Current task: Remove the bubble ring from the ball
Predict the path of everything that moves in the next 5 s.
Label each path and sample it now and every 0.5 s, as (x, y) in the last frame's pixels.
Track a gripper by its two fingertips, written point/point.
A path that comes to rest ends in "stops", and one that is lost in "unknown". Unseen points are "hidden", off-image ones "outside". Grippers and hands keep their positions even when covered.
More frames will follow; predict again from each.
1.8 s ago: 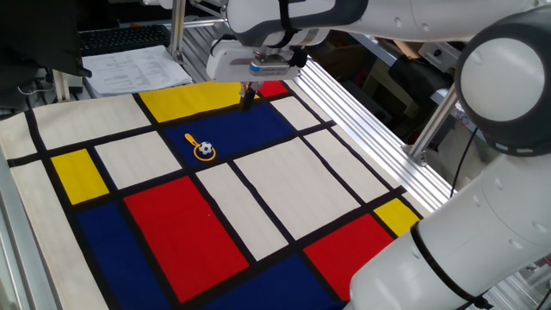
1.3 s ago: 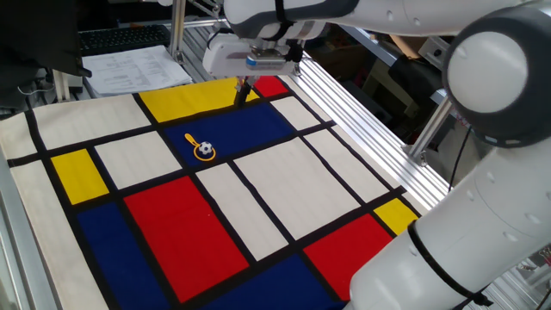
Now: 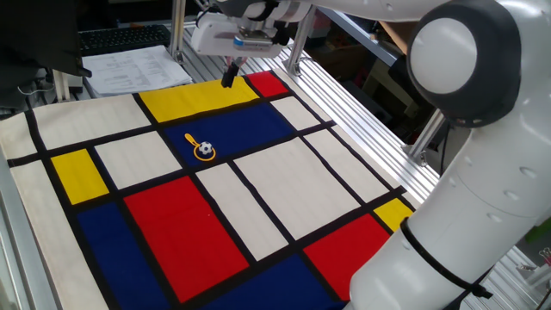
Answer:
gripper: (226, 87)/(226, 87) (226, 87)/(226, 87) (224, 87)/(224, 87) (213, 95)/(213, 95) (208, 102)/(208, 102) (201, 111)/(201, 111) (199, 119)/(199, 119) (199, 125)/(199, 125) (198, 130)/(198, 130) stops

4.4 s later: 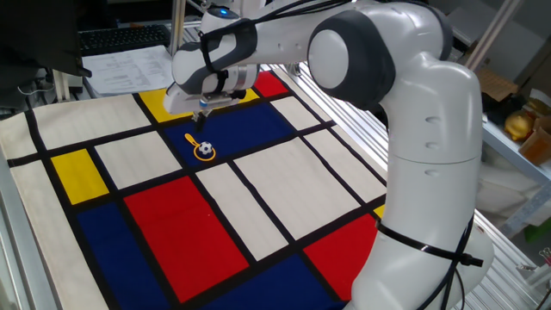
gripper: (197, 132)/(197, 132) (196, 131)/(196, 131) (196, 132)/(196, 132) (196, 132)/(196, 132) (196, 132)/(196, 132) (196, 132)/(196, 132) (209, 130)/(182, 135) (208, 131)/(181, 137) (206, 135)/(179, 141) (203, 138)/(177, 144) (202, 138)/(176, 145)

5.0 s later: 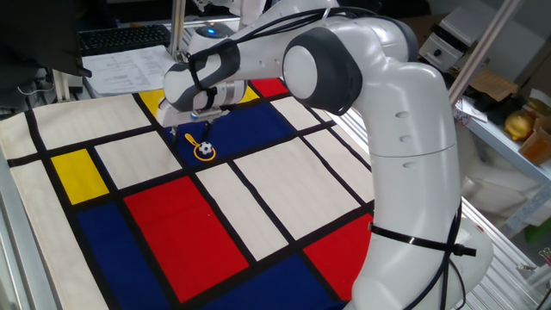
orange bubble ring: (200, 148) (200, 148) (200, 148) (200, 148) (200, 148) (200, 148) (198, 149) (198, 149) (201, 146) (206, 134) (216, 127)
gripper: (202, 138)/(176, 145) (202, 139)/(176, 145) (202, 139)/(176, 146) (202, 139)/(176, 146) (202, 138)/(176, 146) (202, 138)/(176, 146) (202, 138)/(176, 146) (201, 138)/(176, 146) (192, 140)/(190, 140) (198, 128)/(196, 129) (210, 120)/(208, 120)

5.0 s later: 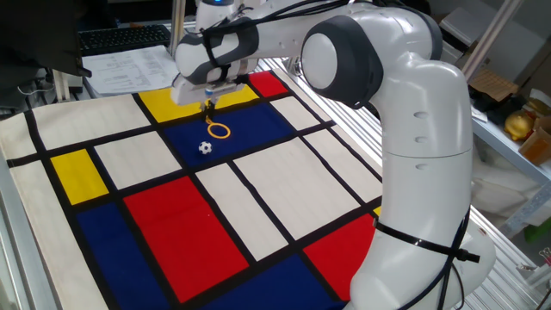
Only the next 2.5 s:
orange bubble ring: (216, 127) (223, 129) (229, 132) (230, 137) stops
gripper: (209, 120)/(207, 121) (219, 120)/(217, 121) (221, 123)/(219, 123) stops

